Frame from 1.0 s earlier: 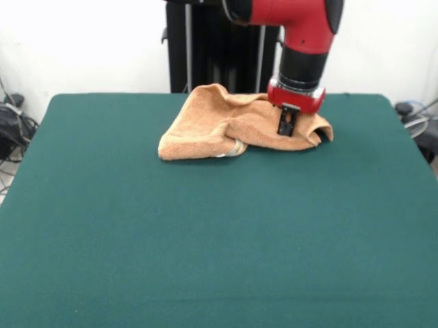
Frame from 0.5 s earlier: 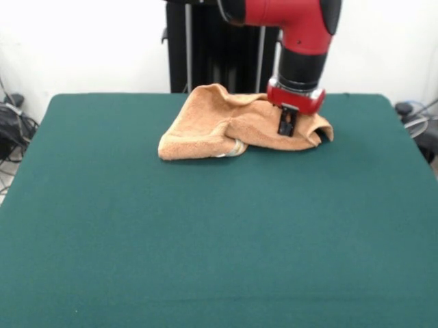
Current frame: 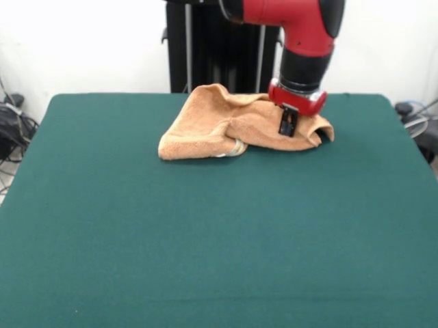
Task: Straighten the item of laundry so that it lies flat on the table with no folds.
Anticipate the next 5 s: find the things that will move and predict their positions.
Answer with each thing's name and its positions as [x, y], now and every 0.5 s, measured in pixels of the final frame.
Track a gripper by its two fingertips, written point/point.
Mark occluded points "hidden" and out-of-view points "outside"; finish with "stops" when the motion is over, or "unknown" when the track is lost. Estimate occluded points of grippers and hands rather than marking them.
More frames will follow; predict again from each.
orange towel: [240, 124] [240, 124] [242, 124] [252, 122] [263, 119] [269, 117] [267, 118] stops
gripper: [287, 136]/[287, 136] [288, 136]/[288, 136] [289, 135]/[289, 135] [302, 129]/[302, 129] [310, 121]/[310, 121] [314, 119]/[314, 119] [309, 122]/[309, 122] stops

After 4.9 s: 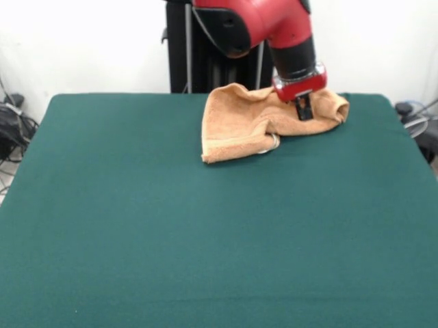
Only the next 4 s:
orange towel: [266, 119] [266, 119] [265, 119] [264, 120] [259, 124] [244, 134] [227, 148] [215, 158] [209, 162]
gripper: [309, 119]/[309, 119] [309, 118]/[309, 118] [308, 117]/[308, 117] [307, 116]/[307, 116] [303, 117]/[303, 117] [287, 124]/[287, 124] [271, 140]/[271, 140] [264, 149]/[264, 149] [259, 154]/[259, 154]

